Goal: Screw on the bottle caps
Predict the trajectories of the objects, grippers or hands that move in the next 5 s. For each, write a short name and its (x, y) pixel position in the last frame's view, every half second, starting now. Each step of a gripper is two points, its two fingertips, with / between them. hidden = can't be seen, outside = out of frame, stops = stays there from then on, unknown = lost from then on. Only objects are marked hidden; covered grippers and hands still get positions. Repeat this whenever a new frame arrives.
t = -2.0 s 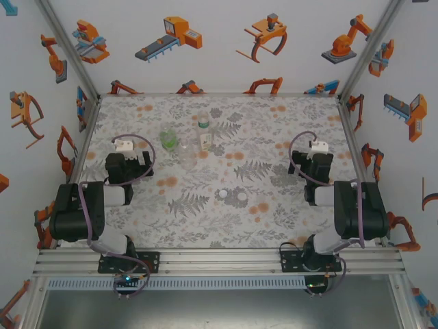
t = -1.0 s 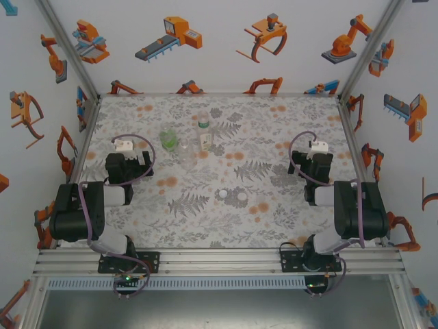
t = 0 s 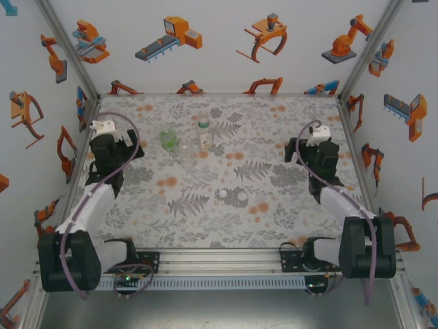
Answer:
clear bottle with green and white label: (205, 132) (205, 132) (205, 132) (205, 132) (202, 134) (207, 135) (218, 135) (228, 136) stops
robot's left gripper: (112, 141)/(135, 134) (116, 147)/(140, 140) (104, 148)/(132, 145) (99, 152)/(126, 147) (105, 150)/(131, 146) (106, 151)/(131, 146) (117, 144)/(141, 140) (173, 126)/(189, 134) (199, 130)/(206, 152) (220, 133)/(223, 158) (233, 137)/(234, 160)
robot's right gripper: (289, 138)/(310, 138) (230, 153)/(247, 146) (201, 130)/(219, 124) (194, 120)/(212, 116) (191, 128)/(207, 123) (196, 129)/(208, 125) (210, 132)/(223, 127) (218, 136)/(229, 128) (217, 134)/(225, 124) (216, 135)/(220, 122) (219, 134)/(223, 121)

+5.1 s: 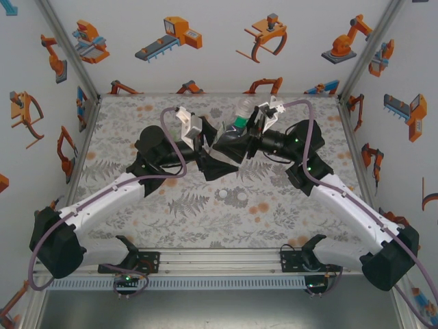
clear bottle with green and white label: (231, 134) (232, 133) (232, 132) (207, 117) (179, 115) (168, 120) (168, 126) (169, 126) (168, 125) stops
robot's left gripper: (233, 137)/(234, 159) (234, 139)/(234, 155) (233, 139)/(234, 155) (206, 124)/(214, 138) (165, 121)/(179, 131) (161, 129)/(175, 139) (161, 133)/(175, 144) (162, 133)/(175, 144) (160, 133)/(174, 143) stops
robot's right gripper: (219, 133)/(223, 120) (221, 134)/(225, 121) (221, 135)/(226, 119) (230, 128)/(242, 115) (232, 138)/(244, 134) (231, 169)/(242, 169) (234, 182)/(246, 182) stops

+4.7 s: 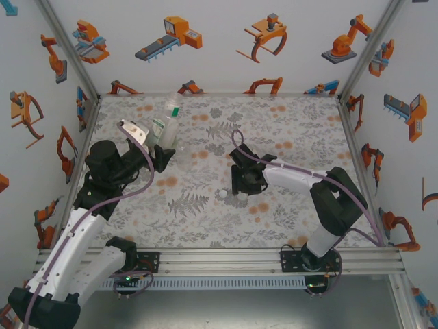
clear bottle with green and white label: (166, 123) (165, 123) (165, 122) (164, 121) (163, 121) (164, 121) (165, 122) (166, 123) (166, 123) (166, 123) (178, 133)
translucent white bottle cap: (242, 196) (242, 196) (242, 196) (242, 196) (242, 196) (242, 186) (243, 181) (244, 182) (244, 182) (244, 182) (242, 173)
robot's right gripper: (235, 183)/(247, 183) (234, 182)/(246, 183) (234, 182)/(246, 182) (233, 183)/(245, 183) (237, 184)/(240, 184) (234, 168)/(237, 169) (243, 167)/(250, 171) (239, 169)/(250, 171) (237, 173)/(247, 172) stops

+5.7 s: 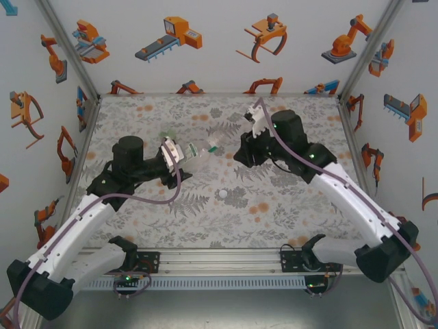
clear bottle with green and white label: (199, 152) (201, 164) (203, 171) (203, 174) (204, 177) (204, 180) (204, 183) (203, 182) (201, 178) (200, 175) (201, 173)
translucent white bottle cap: (239, 157) (244, 164) (240, 169) (237, 170) (235, 171) (233, 173) (233, 176) (230, 175) (227, 172) (224, 169) (224, 167)
robot's left gripper: (189, 153)/(195, 169) (192, 160)/(195, 178) (195, 167)/(197, 185) (197, 172)/(198, 190) (198, 175)/(198, 193) (198, 175)/(199, 193) (198, 178)/(198, 195) (199, 183)/(199, 199) (195, 177)/(196, 193) (192, 169)/(196, 185) (192, 170)/(195, 185)
robot's right gripper: (232, 145)/(240, 139) (237, 163)/(240, 151) (234, 173)/(234, 159) (232, 173)/(231, 159) (232, 177)/(229, 163) (230, 178)/(227, 164) (229, 182)/(227, 167) (228, 186)/(225, 172) (222, 174)/(223, 162) (225, 152)/(230, 152) (227, 150)/(232, 155)

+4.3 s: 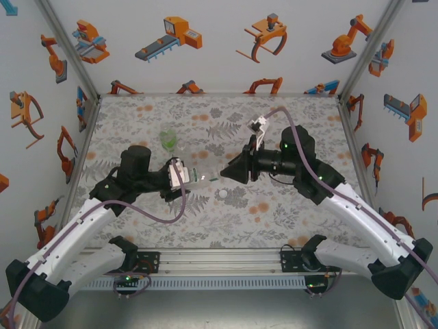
clear bottle with green and white label: (200, 176) (200, 174) (201, 173) (203, 176) (205, 183) (206, 185) (204, 181) (203, 178) stops
translucent white bottle cap: (224, 170) (224, 168) (225, 167) (227, 170) (231, 176) (232, 178) (230, 175) (228, 172) stops
robot's left gripper: (193, 172)/(195, 188) (192, 169)/(195, 185) (193, 168)/(196, 184) (200, 175)/(201, 191) (203, 183)/(201, 199) (203, 184)/(201, 200) (204, 184)/(202, 200) (199, 178)/(200, 194) (194, 170)/(197, 186) (195, 169)/(198, 184) (200, 175)/(201, 191)
robot's right gripper: (222, 159)/(226, 153) (227, 150)/(232, 154) (224, 149)/(233, 154) (229, 159)/(240, 147) (234, 189)/(232, 166) (231, 188)/(229, 169) (229, 186)/(227, 170) (226, 174)/(228, 163) (229, 150)/(235, 152) (230, 147)/(239, 151) (231, 157)/(240, 143)

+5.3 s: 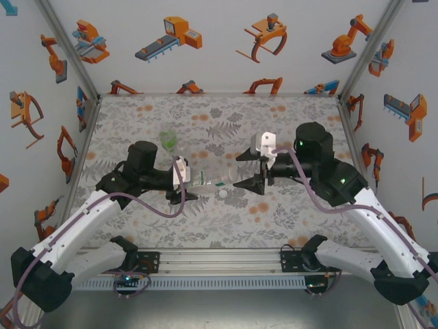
clear bottle with green and white label: (206, 180) (206, 182) (206, 182) (205, 182) (203, 177) (203, 173) (196, 163) (193, 148) (195, 136) (199, 128) (209, 124)
translucent white bottle cap: (232, 173) (233, 176) (233, 177) (231, 176) (229, 171) (226, 167) hidden hidden hidden (219, 105) (229, 101)
robot's left gripper: (202, 178)/(202, 194) (202, 180)/(202, 196) (202, 180)/(201, 196) (201, 180)/(201, 196) (197, 172)/(199, 188) (194, 168)/(197, 183) (191, 159)/(197, 174) (191, 149)/(200, 161) (195, 137)/(205, 147) (196, 135)/(207, 145) (189, 131)/(205, 144)
robot's right gripper: (231, 177)/(233, 156) (229, 183)/(228, 164) (229, 183)/(228, 167) (227, 181)/(227, 167) (225, 162)/(230, 154) (229, 150)/(234, 150) (217, 150)/(229, 153) (204, 135)/(216, 139) (199, 122)/(208, 127) (198, 119)/(206, 123) (215, 113)/(224, 116)

